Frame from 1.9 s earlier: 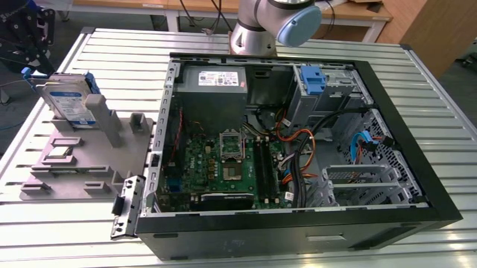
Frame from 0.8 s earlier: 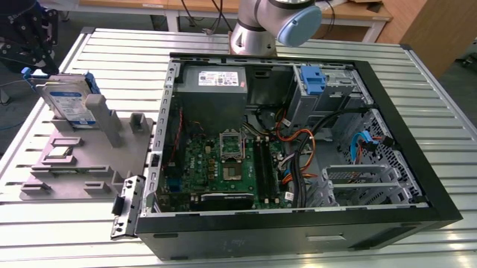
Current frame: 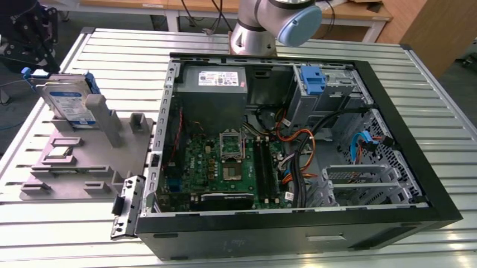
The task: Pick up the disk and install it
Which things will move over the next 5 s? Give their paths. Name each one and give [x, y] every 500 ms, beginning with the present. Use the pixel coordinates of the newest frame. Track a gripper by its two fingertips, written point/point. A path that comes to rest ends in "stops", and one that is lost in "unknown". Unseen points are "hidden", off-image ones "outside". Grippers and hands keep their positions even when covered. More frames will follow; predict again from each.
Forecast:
gripper: [58, 77]/[58, 77] [59, 77]/[59, 77] [59, 77]/[59, 77] [59, 77]/[59, 77] [59, 77]/[59, 77] [62, 73]/[56, 81] [64, 70]/[53, 84] [65, 67]/[51, 85] [65, 68]/[52, 87] [65, 70]/[54, 89] [65, 72]/[56, 90]

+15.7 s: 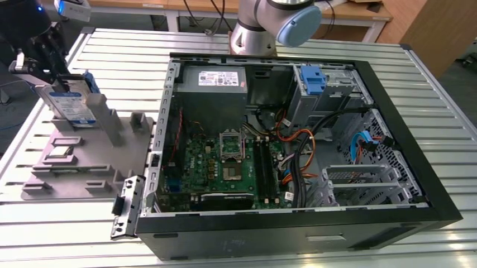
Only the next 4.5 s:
hard disk in blue caddy: [69, 100] [68, 98] [67, 97] [66, 96] [65, 96] [65, 96] stops
gripper: [71, 87]/[67, 96] [69, 84]/[65, 94] [68, 82]/[64, 91] [67, 82]/[62, 91] stops

